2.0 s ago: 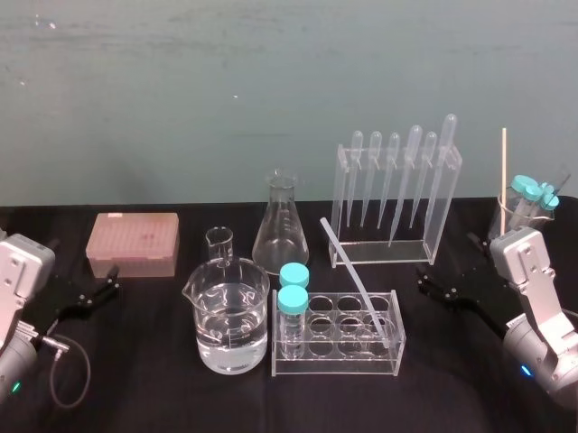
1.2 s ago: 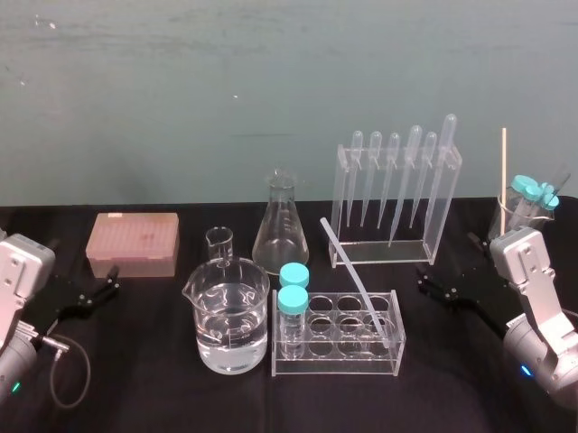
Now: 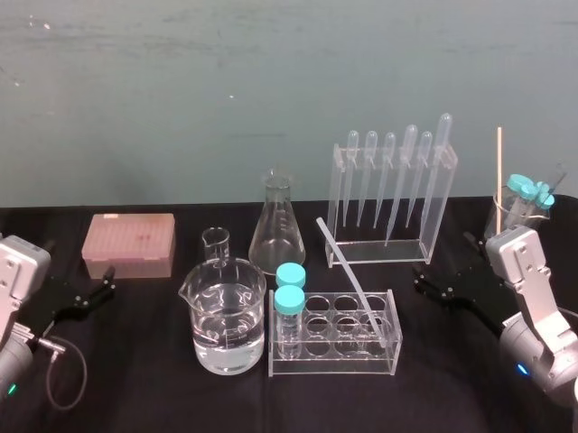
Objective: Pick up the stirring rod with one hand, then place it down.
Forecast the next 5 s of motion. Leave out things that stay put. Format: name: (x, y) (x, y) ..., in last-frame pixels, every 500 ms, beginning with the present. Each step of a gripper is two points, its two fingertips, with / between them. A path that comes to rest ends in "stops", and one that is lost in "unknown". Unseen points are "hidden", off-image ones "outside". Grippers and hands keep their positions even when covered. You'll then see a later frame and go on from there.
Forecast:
translucent white stirring rod: (355, 282) (355, 282) (355, 282) (355, 282) (355, 282) (355, 282) (355, 282) (357, 281) (359, 263) (368, 234) (382, 202)
robot's right gripper: (420, 265)/(467, 239) (416, 194)/(471, 167) (327, 188)/(376, 148) (314, 225)/(353, 203) (307, 248)/(344, 225) (308, 247)/(345, 225) (314, 243)/(337, 229) (326, 238)/(331, 235) (327, 237)/(331, 235) (344, 164)/(348, 161) (368, 155)/(372, 153)

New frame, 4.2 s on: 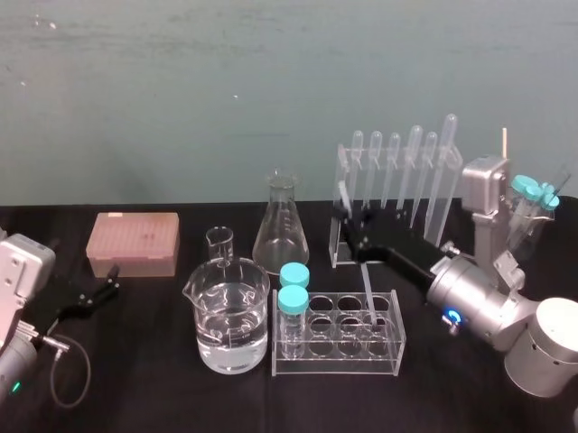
translucent white stirring rod: (359, 253) (374, 221) (382, 205) stops
robot's right gripper: (336, 204)/(339, 202) (357, 146)/(360, 143) (367, 166)/(371, 163) stops

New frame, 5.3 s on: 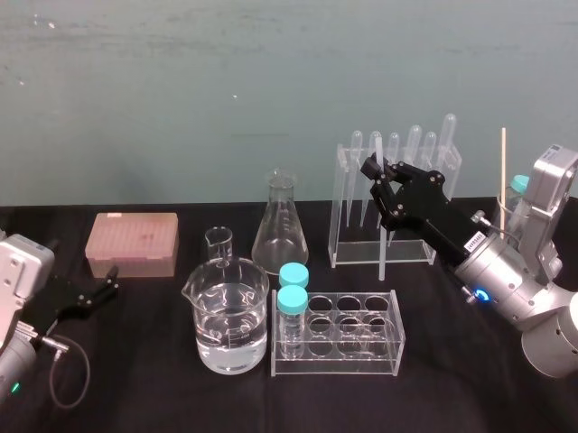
translucent white stirring rod: (381, 208) (381, 208) (381, 207) (386, 216) (371, 227) (358, 248) (358, 265) (357, 268) (357, 280) stops
robot's right gripper: (367, 161)/(371, 159) (367, 161)/(371, 159) (367, 160)/(370, 158) (369, 169)/(373, 166) (352, 182)/(356, 179) (335, 206)/(338, 203) (331, 223)/(333, 220) (331, 223)/(334, 220) (322, 227)/(336, 212) (315, 234)/(343, 205) (351, 173)/(390, 146)

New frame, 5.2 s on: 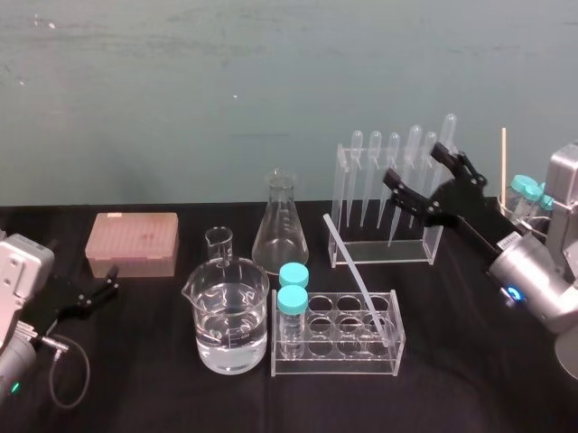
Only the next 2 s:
robot's right gripper: (388, 172)/(432, 150) (413, 222)/(458, 206) (412, 219)/(457, 202) stops

